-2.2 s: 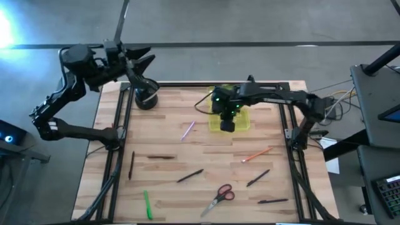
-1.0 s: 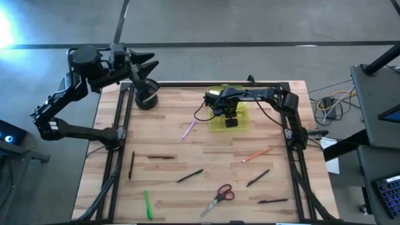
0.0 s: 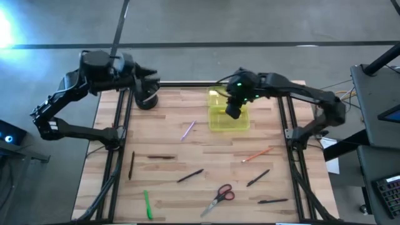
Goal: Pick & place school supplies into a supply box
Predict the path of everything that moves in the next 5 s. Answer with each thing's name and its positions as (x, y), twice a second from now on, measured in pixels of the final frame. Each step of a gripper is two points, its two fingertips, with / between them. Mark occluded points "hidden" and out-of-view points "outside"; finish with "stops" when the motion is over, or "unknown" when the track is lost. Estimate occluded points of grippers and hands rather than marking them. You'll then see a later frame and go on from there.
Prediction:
green pen: (148, 205) (148, 205) (148, 205) (148, 205) (148, 205) (148, 205) (146, 203) (143, 182) (167, 140) (190, 99) (203, 87)
robot's left gripper: (158, 73)/(161, 79) (160, 131)/(159, 138) (143, 173)/(138, 181) (148, 190)/(142, 195) (147, 193)/(141, 196) (145, 194)/(143, 195) (142, 194)/(141, 195) (139, 174)/(139, 174) (162, 139)/(162, 140) (187, 100)/(187, 101) (201, 95)/(201, 96)
robot's right gripper: (227, 103)/(228, 101) (228, 101)/(229, 98) (227, 110)/(228, 108) (227, 119)/(228, 117) (230, 142)/(230, 140) (235, 145)/(234, 143) (237, 141)/(237, 139) (237, 138)/(236, 135) (233, 133)/(233, 130) (221, 107)/(222, 104) (223, 92)/(224, 86)

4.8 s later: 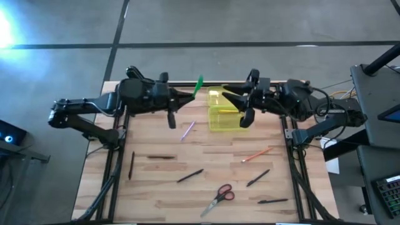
green pen: (198, 86) (210, 89) (222, 91) (227, 90) (228, 89) (226, 97) (231, 115) (234, 127) (231, 121) (230, 114) (231, 114)
robot's left gripper: (194, 96)/(194, 97) (210, 98)/(210, 99) (220, 100)/(220, 100) (224, 101)/(224, 102) (224, 100)/(224, 101) (218, 95)/(220, 101) (199, 89)/(201, 95) (181, 99)/(182, 105) (172, 103)/(174, 108) stops
robot's right gripper: (223, 92)/(224, 88) (223, 94)/(224, 87) (221, 100)/(222, 92) (221, 99)/(222, 95) (222, 96)/(222, 95) (221, 99)/(222, 98) (229, 118)/(229, 117) (234, 132)/(234, 131) (233, 123)/(233, 122) (229, 114)/(229, 114) (231, 116)/(231, 115)

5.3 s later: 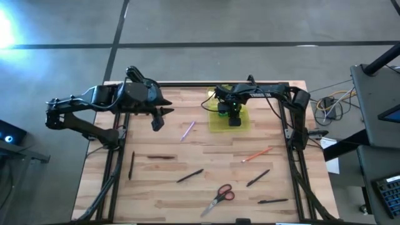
dark brown pen: (161, 157) (161, 157) (161, 157) (161, 157) (161, 157) (161, 157) (161, 157) (161, 157) (162, 156) (165, 153) (171, 145)
robot's left gripper: (172, 104)/(173, 109) (172, 104)/(174, 109) (172, 104)/(174, 109) (170, 114)/(171, 119) (163, 138)/(163, 142) (156, 147)/(156, 151) (158, 153)/(158, 157) (156, 154)/(156, 158) (155, 156)/(155, 157) (161, 153)/(161, 153) (167, 145)/(167, 145)
robot's right gripper: (231, 116)/(231, 115) (234, 116)/(234, 113) (231, 109)/(232, 106) (229, 108)/(230, 105) (227, 116)/(228, 113) (227, 121)/(227, 119) (228, 136)/(228, 133) (229, 137)/(229, 135) (229, 137)/(229, 135) (229, 137)/(229, 135) (220, 133)/(220, 130)

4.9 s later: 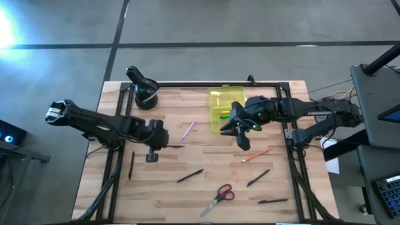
dark brown pen: (170, 146) (181, 137) (197, 130) (207, 126) (207, 125) (206, 126) (201, 139) stops
robot's left gripper: (166, 146)/(166, 146) (174, 137)/(174, 138) (191, 129)/(191, 130) (200, 125)/(200, 125) (200, 124)/(200, 124) (200, 123)/(200, 123) (201, 122)/(201, 122) (199, 122)/(199, 122) (190, 123)/(190, 123) (180, 126)/(180, 126) (176, 124)/(176, 124)
robot's right gripper: (221, 134)/(221, 131) (214, 133)/(213, 128) (210, 128)/(209, 122) (212, 127)/(212, 122) (214, 128)/(213, 122) (214, 129)/(213, 121) (213, 129)/(213, 119) (213, 130)/(213, 121) (211, 133)/(211, 125) (209, 137)/(210, 129) (198, 141)/(198, 134)

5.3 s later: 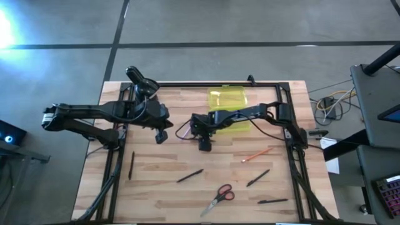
dark brown pen: (202, 139) (202, 135) (202, 131) (218, 122) (230, 115) (232, 115) stops
robot's left gripper: (173, 125)/(173, 125) (172, 125)/(172, 125) (171, 124)/(171, 124) (172, 124)/(172, 124) (172, 124)/(172, 124) (172, 123)/(172, 123) (171, 123)/(172, 123) (171, 123)/(171, 123) (172, 123)/(172, 123) (180, 125)/(180, 125) (184, 132)/(186, 135)
robot's right gripper: (200, 142)/(200, 136) (200, 139)/(200, 139) (199, 134)/(199, 134) (216, 122)/(216, 122) (230, 115)/(229, 115) (231, 119)/(231, 118) (231, 119)/(231, 118) (233, 119)/(233, 117) (229, 115)/(229, 112) (221, 101)/(221, 99) (227, 98)/(228, 96)

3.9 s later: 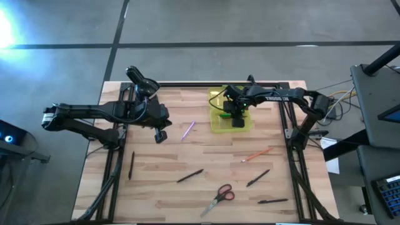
light purple pen: (188, 131) (188, 131) (188, 131) (188, 131) (186, 131) hidden hidden hidden hidden hidden (219, 123)
robot's left gripper: (171, 123)/(172, 123) (177, 122)/(177, 122) (184, 131)/(186, 133) (182, 135)/(184, 137) (180, 138)/(180, 138) (175, 133)/(175, 134) (183, 137)/(183, 137) (186, 139)/(187, 139) (187, 138)/(187, 139) (188, 132)/(189, 134) (188, 130)/(189, 133)
robot's right gripper: (231, 117)/(230, 114) (221, 103)/(222, 101) (225, 99)/(226, 97) (233, 95)/(234, 93) (234, 96)/(235, 94) (221, 110)/(221, 108) (200, 132)/(198, 127) (198, 133)/(195, 129) (197, 132)/(197, 131) (206, 131)/(206, 130) (221, 124)/(221, 123)

